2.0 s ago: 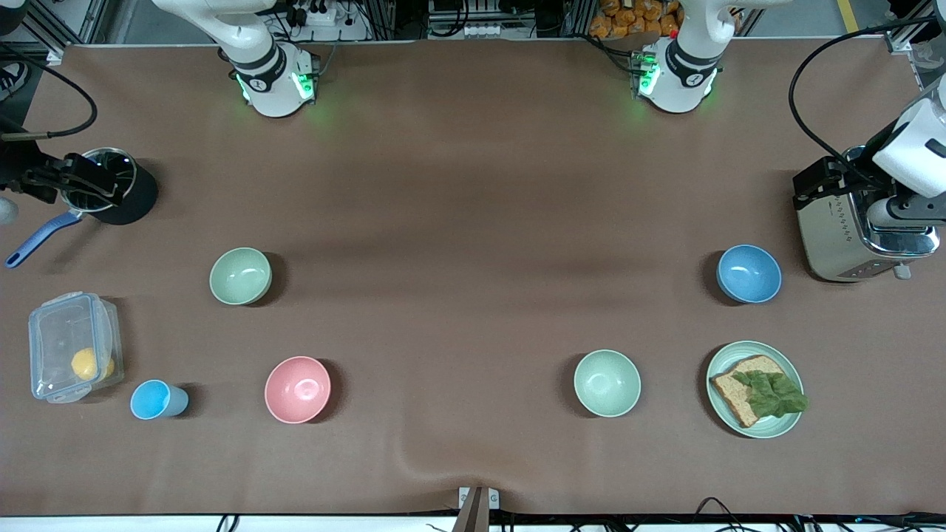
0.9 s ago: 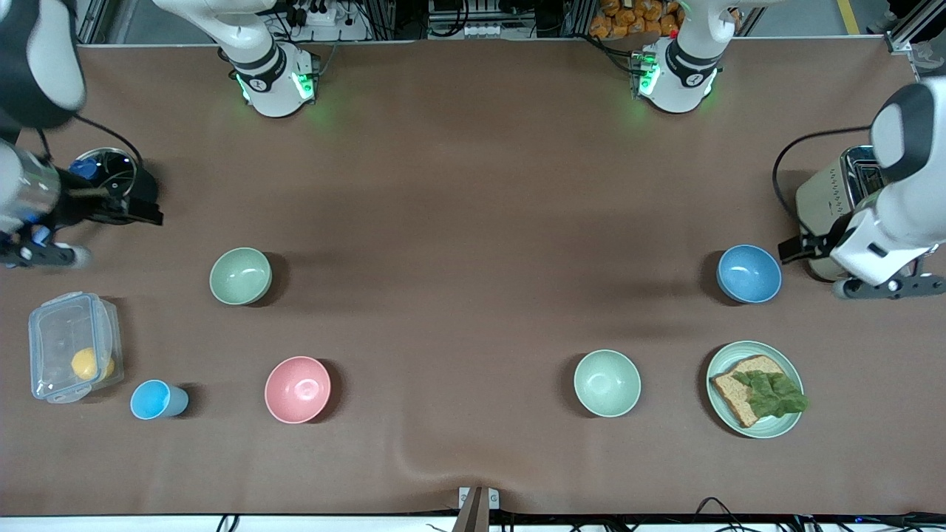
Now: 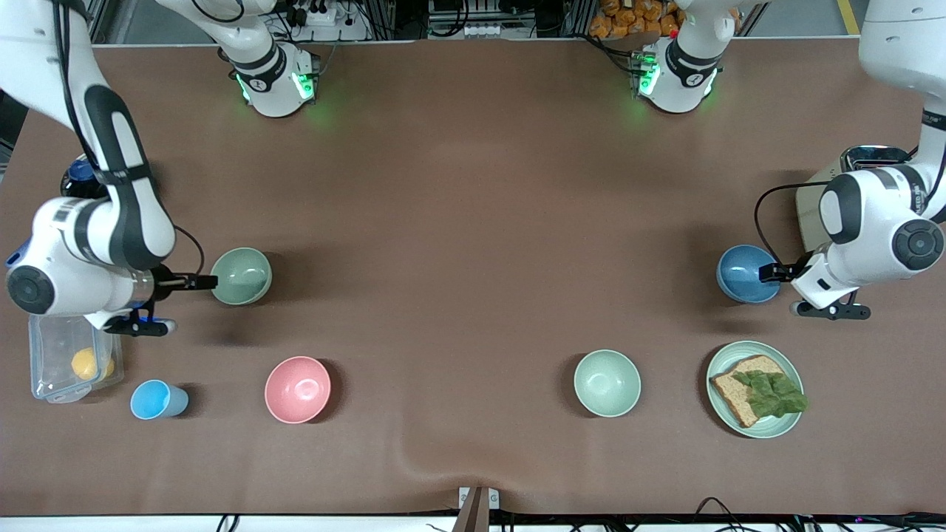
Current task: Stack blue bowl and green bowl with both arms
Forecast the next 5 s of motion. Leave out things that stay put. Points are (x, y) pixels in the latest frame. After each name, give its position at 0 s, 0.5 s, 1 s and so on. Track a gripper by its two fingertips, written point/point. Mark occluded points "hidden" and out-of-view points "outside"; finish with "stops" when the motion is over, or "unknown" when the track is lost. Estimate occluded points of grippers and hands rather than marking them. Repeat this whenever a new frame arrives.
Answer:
green bowl: (239, 276) (240, 280) (241, 285) (258, 289) (344, 288) (428, 275) (446, 272) (456, 270) stops
blue bowl: (748, 273) (748, 273) (748, 273) (748, 273) (744, 273) (712, 279) (686, 287) (661, 295) (612, 296) (551, 294) (513, 293)
robot's left gripper: (765, 279)/(801, 280) (766, 278)/(794, 279) (769, 274)/(790, 273) (770, 272)/(784, 272) (775, 272)/(776, 272) (739, 277)/(741, 277) (720, 286)/(722, 286) (706, 294)/(708, 294) (637, 287)/(639, 286) (582, 286)/(584, 286) (532, 284)/(534, 284)
robot's right gripper: (176, 279)/(214, 281) (199, 282)/(230, 287) (219, 284)/(223, 284) (239, 284)/(241, 284) (319, 279)/(321, 280) (412, 263)/(414, 264) (430, 260)/(431, 261) (435, 253)/(444, 261) (371, 246)/(394, 276) (407, 261)/(419, 295) (413, 273)/(420, 309)

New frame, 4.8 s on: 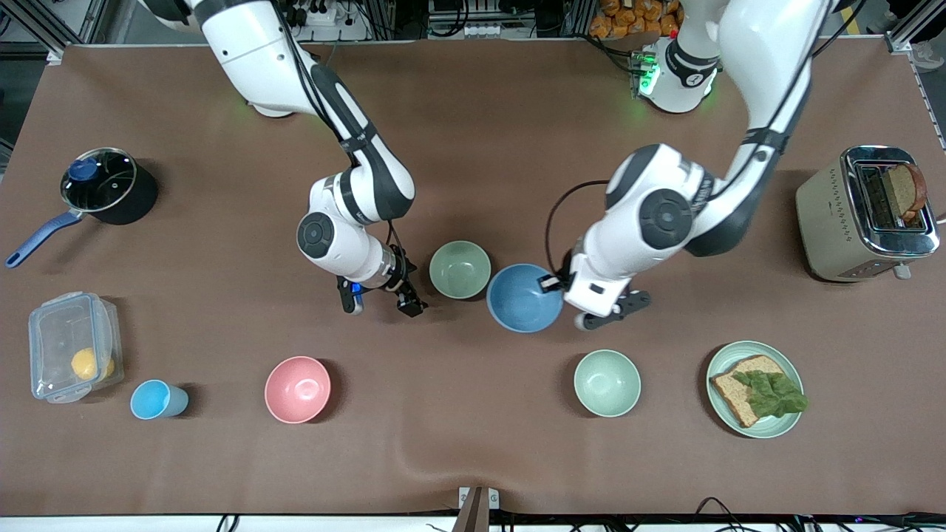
blue bowl: (525, 297) (494, 287) (470, 277) (460, 271) stops
robot's left gripper: (552, 287)/(553, 286) (521, 280)/(523, 279) (494, 264)/(495, 263) (486, 259)/(488, 259) (485, 257)/(486, 256) (484, 257)/(487, 256) (474, 267)/(498, 257) (529, 287)/(568, 267) (688, 269)/(741, 257) (738, 229)/(799, 219) (755, 210)/(816, 202)
robot's right gripper: (414, 271)/(424, 306) (412, 274)/(419, 310) (412, 274)/(417, 310) (409, 275)/(414, 311) (409, 274)/(414, 310) (409, 274)/(415, 310) (409, 274)/(414, 310) (405, 274)/(410, 310) (351, 264)/(371, 298) (215, 244)/(251, 269) (115, 230)/(161, 245)

